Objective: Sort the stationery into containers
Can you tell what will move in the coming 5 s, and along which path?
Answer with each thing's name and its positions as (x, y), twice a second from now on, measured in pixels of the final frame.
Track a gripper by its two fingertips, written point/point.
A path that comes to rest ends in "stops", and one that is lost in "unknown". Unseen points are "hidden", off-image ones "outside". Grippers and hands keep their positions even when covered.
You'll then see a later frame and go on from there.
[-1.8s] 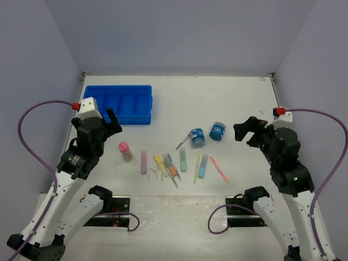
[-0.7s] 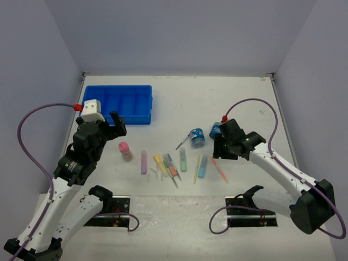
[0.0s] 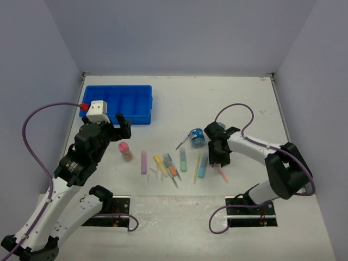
thin orange highlighter pen: (219, 169) (216, 172) (218, 159) (223, 143) (225, 139) (225, 139) (224, 139) (224, 140) (223, 140) (219, 140) (202, 145)
clear pen cap: (162, 177) (162, 177) (162, 177) (162, 177) hidden hidden hidden hidden hidden hidden (171, 101)
robot's left gripper: (108, 122)/(130, 121) (110, 122)/(132, 121) (116, 121)/(137, 119) (149, 149)/(169, 150) (153, 171)/(161, 171) (157, 173)/(162, 173) (159, 174)/(164, 174) (161, 175)/(164, 175) (160, 176)/(163, 176) (161, 175)/(161, 175) (173, 103)/(173, 103)
robot's right gripper: (213, 166)/(221, 166) (213, 168)/(214, 168) (218, 157)/(219, 157) (224, 135)/(226, 135) (226, 133)/(228, 133) (226, 134)/(227, 134) (225, 134)/(227, 134) (224, 135)/(226, 135) (224, 135)/(225, 135) (223, 135)/(224, 135) (202, 141)/(202, 141)

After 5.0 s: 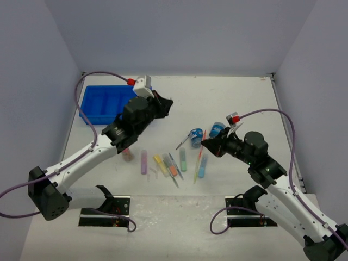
thin orange highlighter pen: (202, 145) (193, 147) (192, 148) (192, 147) (192, 146) (192, 145) (193, 145) (193, 146) (193, 146) (194, 140) (193, 136)
clear pen cap: (171, 101) (195, 107) (195, 119) (195, 120) (195, 122) (195, 122) (195, 123) (195, 123) (194, 123) (194, 120) (193, 118)
robot's left gripper: (173, 103)/(173, 103) (195, 108)/(195, 108) (194, 119)/(194, 119) (193, 121)/(194, 121) (194, 122)/(194, 122) (195, 123)/(195, 123) (194, 123)/(194, 123) (194, 122)/(194, 122) (194, 123)/(194, 123) (195, 121)/(195, 121) (194, 119)/(194, 119)
robot's right gripper: (201, 141)/(202, 141) (193, 143)/(193, 142) (191, 144)/(192, 143) (191, 142)/(192, 142) (191, 142)/(192, 141) (191, 141)/(192, 140) (191, 141)/(192, 141) (192, 142)/(192, 141) (192, 140)/(193, 140) (191, 135)/(192, 134) (193, 132)/(194, 131)

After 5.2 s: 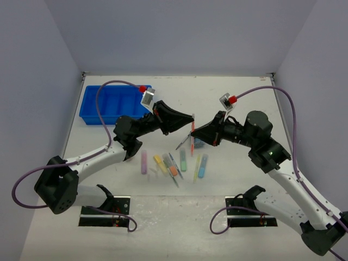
thin orange highlighter pen: (192, 136) (193, 132) (192, 132) (189, 129) (187, 128) (186, 128) (184, 123) (181, 119) (181, 123) (179, 113) (166, 105)
robot's left gripper: (193, 119)/(193, 119) (195, 122)/(195, 124) (194, 123)/(194, 124) (191, 121)/(191, 122) (190, 114)/(192, 121) (188, 106)/(190, 110) (191, 108)/(191, 109) (182, 98)/(183, 99) (182, 103)/(182, 103) (181, 87)/(182, 88) (141, 66)/(142, 66)
robot's right gripper: (192, 132)/(193, 131) (192, 128)/(193, 128) (192, 128)/(192, 127) (186, 132)/(186, 129) (183, 132)/(184, 131) (183, 133)/(183, 132) (183, 130)/(183, 129) (177, 114)/(177, 113) (176, 112)/(176, 111) (183, 123)/(191, 112) (205, 115)/(220, 108)

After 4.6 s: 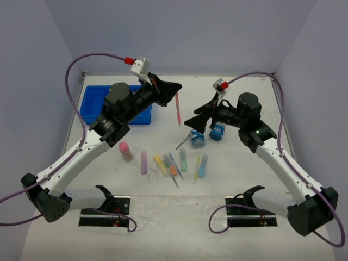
thin orange highlighter pen: (178, 107) (163, 105) (148, 102) stops
thin yellow highlighter pen: (196, 169) (196, 169) (196, 169) (196, 169) (196, 169) (196, 169) (196, 169) (194, 169) (203, 160) (212, 147) (213, 146)
robot's left gripper: (179, 84)/(180, 84) (141, 69)/(141, 69) (139, 80)/(140, 80) (133, 88)/(148, 86) (110, 92)/(128, 83) (109, 120)/(129, 114) (110, 130)/(130, 126) (110, 130)/(130, 126) (129, 132)/(148, 129) (149, 158)/(163, 157) (153, 161)/(158, 161)
robot's right gripper: (185, 122)/(194, 111) (205, 115)/(220, 109) (202, 117)/(216, 112) (198, 121)/(212, 117) (192, 144)/(198, 143) (195, 156)/(199, 156) (196, 163)/(199, 163) (193, 165)/(194, 165) (199, 147)/(201, 147) (212, 142)/(213, 142) (212, 140)/(214, 140)

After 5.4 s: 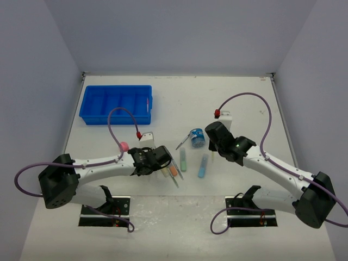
thin yellow highlighter pen: (213, 147) (212, 148) (211, 149) (210, 149) (206, 150) (196, 151) (187, 152) (179, 153) (175, 154) stops
robot's left gripper: (150, 164)/(154, 163) (149, 164)/(153, 163) (150, 165)/(154, 164) (149, 166)/(153, 165) (149, 167)/(153, 166) (151, 166)/(153, 166) (150, 163)/(151, 163) (165, 136)/(166, 136) (165, 131)/(165, 131) stops
robot's right gripper: (213, 141)/(214, 141) (212, 142)/(214, 142) (211, 143)/(212, 143) (210, 143)/(211, 143) (209, 145)/(210, 145) (209, 145)/(210, 145) (202, 146)/(203, 146) (173, 150)/(174, 150) (169, 155)/(170, 154) (170, 154)/(171, 153) (171, 152)/(171, 152)

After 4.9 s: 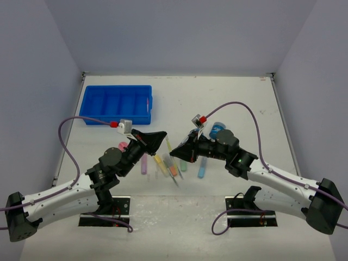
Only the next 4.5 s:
thin yellow highlighter pen: (172, 154) (172, 154) (170, 149) (168, 143) (168, 141) (168, 142) (170, 145) (169, 136) (168, 125) (167, 114)
clear pen cap: (166, 137) (167, 138) (166, 135) (164, 128) (163, 127) (164, 127) hidden hidden hidden hidden
robot's left gripper: (165, 131)/(165, 131) (166, 133)/(166, 133) (165, 130)/(166, 130) (166, 131)/(167, 131) (167, 131)/(168, 132) (165, 124)/(173, 129) (168, 124)/(170, 126) (169, 121)/(170, 122) (163, 111)/(163, 111) (164, 99)/(164, 99)
robot's right gripper: (171, 153)/(171, 152) (171, 151)/(171, 150) (168, 145)/(169, 144) (167, 140)/(167, 140) (160, 146)/(160, 146) (161, 147)/(161, 146) (162, 150)/(162, 149) (162, 143)/(162, 142) (160, 132)/(160, 131) (163, 130)/(166, 123)

